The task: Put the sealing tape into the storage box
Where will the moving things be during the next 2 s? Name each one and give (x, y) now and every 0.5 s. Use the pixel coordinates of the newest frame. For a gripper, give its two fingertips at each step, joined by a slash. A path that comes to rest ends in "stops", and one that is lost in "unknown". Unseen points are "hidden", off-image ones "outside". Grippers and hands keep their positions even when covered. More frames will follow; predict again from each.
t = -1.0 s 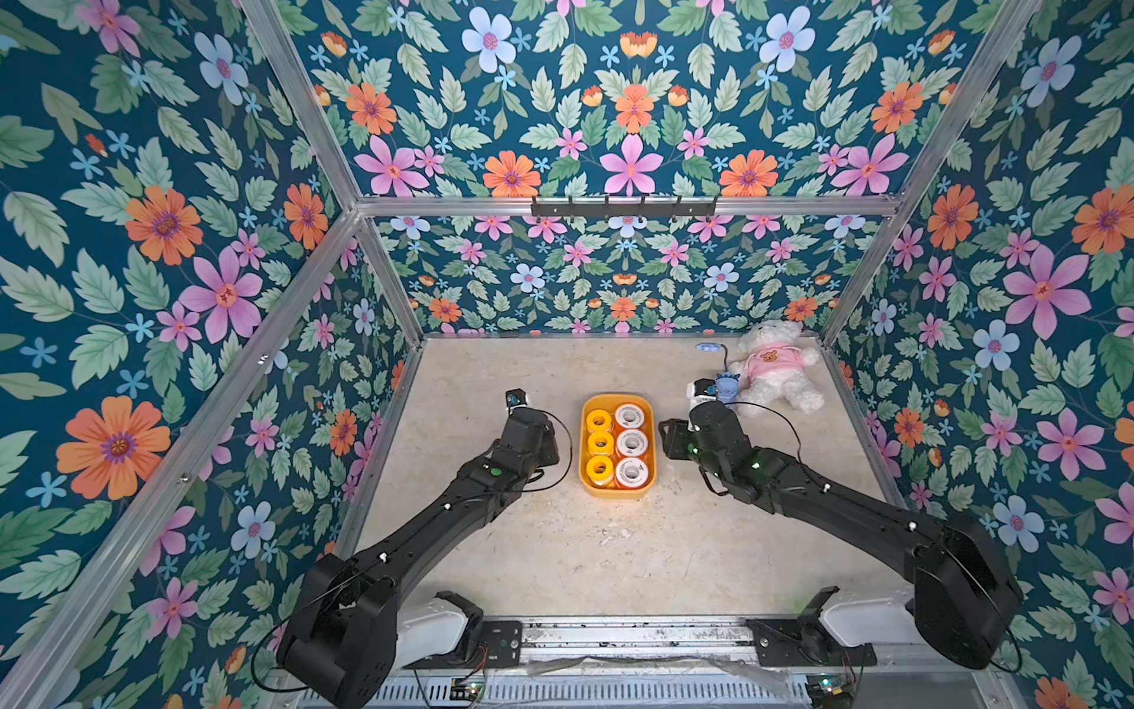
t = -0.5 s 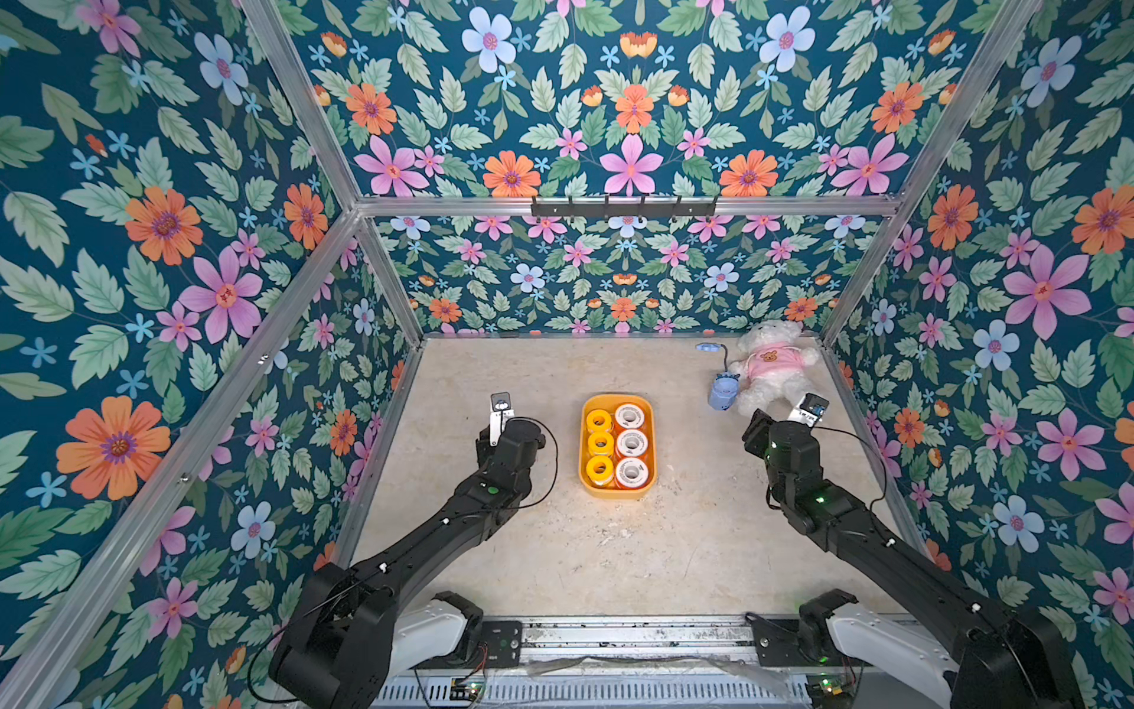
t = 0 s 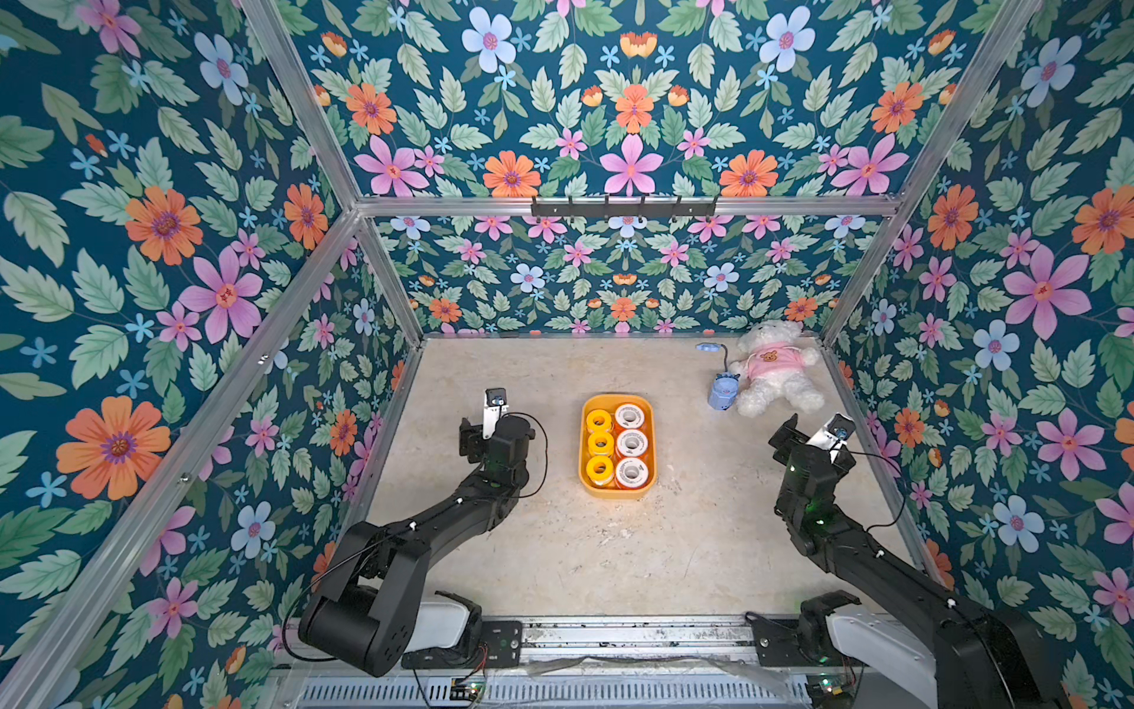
left gripper: (464, 420)/(530, 427) (442, 431)/(504, 426) (432, 442)/(494, 424) stops

